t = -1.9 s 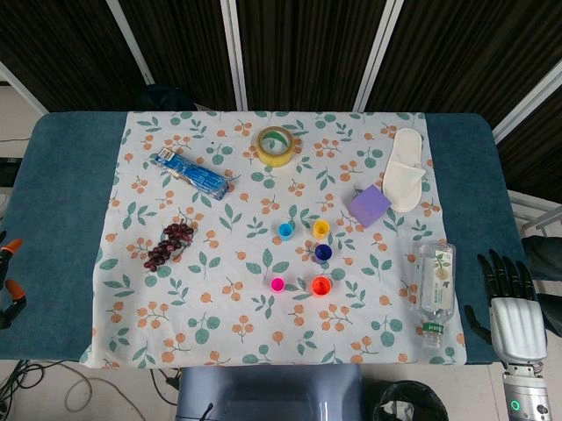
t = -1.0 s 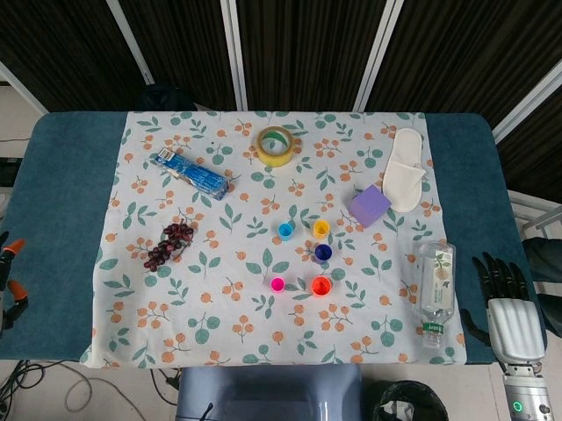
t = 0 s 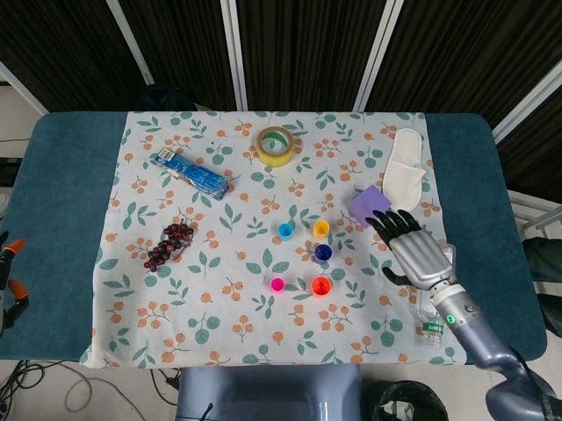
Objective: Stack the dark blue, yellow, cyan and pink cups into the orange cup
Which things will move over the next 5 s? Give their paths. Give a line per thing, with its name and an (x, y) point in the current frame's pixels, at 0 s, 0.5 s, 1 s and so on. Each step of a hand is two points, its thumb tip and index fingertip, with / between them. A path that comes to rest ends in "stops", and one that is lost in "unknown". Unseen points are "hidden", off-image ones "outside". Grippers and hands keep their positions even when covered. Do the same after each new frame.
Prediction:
dark blue cup: (323, 253) (323, 253) (323, 253) (323, 253) (323, 253) (322, 253) (320, 257) (320, 274) (322, 285) stops
left robot hand: (10, 282)/(24, 241) (8, 281)/(21, 240) (6, 281)/(19, 240) (5, 280)/(18, 239) (3, 280)/(16, 239) stops
right robot hand: (385, 268)/(367, 219) (345, 265)/(328, 226) (334, 267)/(319, 237) (331, 264)/(319, 239) (328, 263)/(318, 242) (327, 262)/(318, 244) (326, 266)/(316, 247) (327, 284)/(315, 264) (329, 296)/(316, 276) (331, 298)/(316, 273) (333, 276)/(315, 234)

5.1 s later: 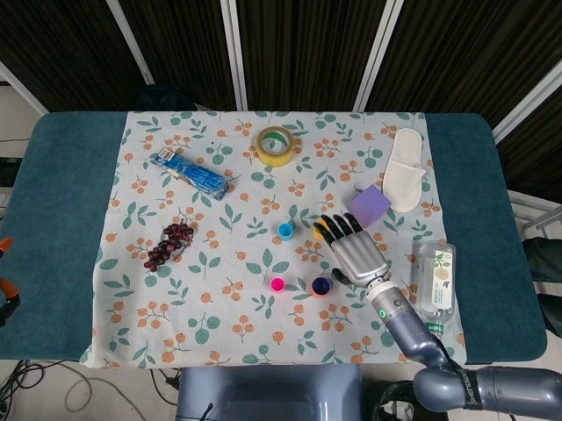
yellow cup: (321, 229) (321, 229) (321, 229) (321, 229) (321, 229) (321, 229) (320, 230) (321, 246) (323, 273) (322, 285) (323, 285)
right robot hand: (334, 270)/(315, 225) (330, 240)/(319, 202) (330, 239)/(321, 206) (331, 239)/(324, 210) (326, 237)/(320, 215) (322, 237)/(317, 218) (321, 239)/(317, 221) (324, 256)/(316, 237) (328, 283)/(317, 264) (327, 296)/(316, 276) (328, 296)/(316, 275)

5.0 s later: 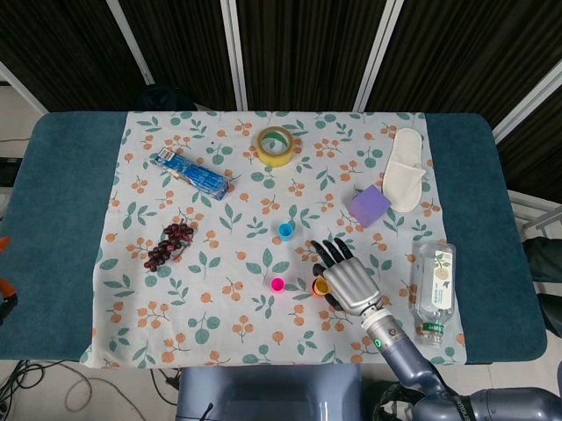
cyan cup: (285, 232) (285, 232) (285, 232) (285, 232) (285, 232) (285, 232) (284, 233) (289, 246) (322, 273) (325, 283) (326, 286)
right robot hand: (328, 296)/(316, 275) (316, 279)/(298, 241) (291, 251)/(277, 218) (287, 244)/(277, 218) (287, 241)/(280, 222) (289, 239)/(284, 223) (288, 240)/(282, 225) (293, 254)/(286, 237) (329, 281)/(320, 263) (332, 292)/(323, 274) (332, 295)/(323, 277)

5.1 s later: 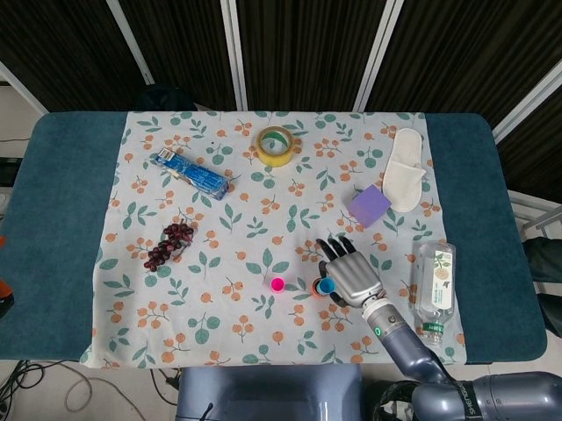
pink cup: (278, 285) (278, 285) (278, 285) (278, 285) (278, 285) (278, 285) (278, 285) (278, 287) (281, 288) (294, 283) (316, 281)
right robot hand: (332, 295)/(323, 276) (332, 298)/(311, 254) (312, 296)/(294, 265) (291, 296)/(275, 269) (287, 293)/(274, 271) (286, 294)/(276, 274) (286, 293)/(277, 275) (285, 294)/(278, 278) (288, 294)/(280, 279) (301, 289)/(293, 273) (325, 289)/(316, 271)

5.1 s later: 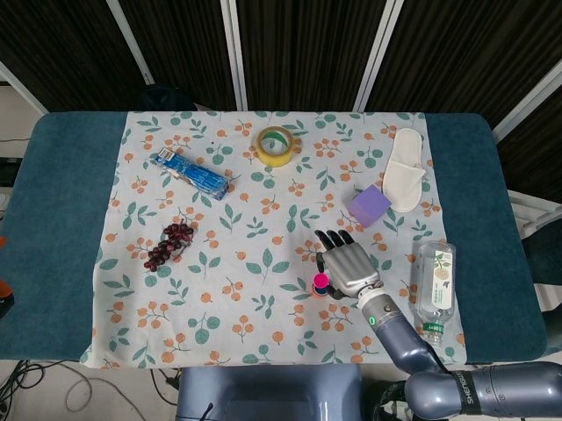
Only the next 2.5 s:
right robot hand: (329, 289)/(321, 271) (330, 292)/(322, 275) (330, 293)/(323, 276) (335, 292)/(320, 255) (371, 281)/(360, 228) (431, 299)/(433, 245)

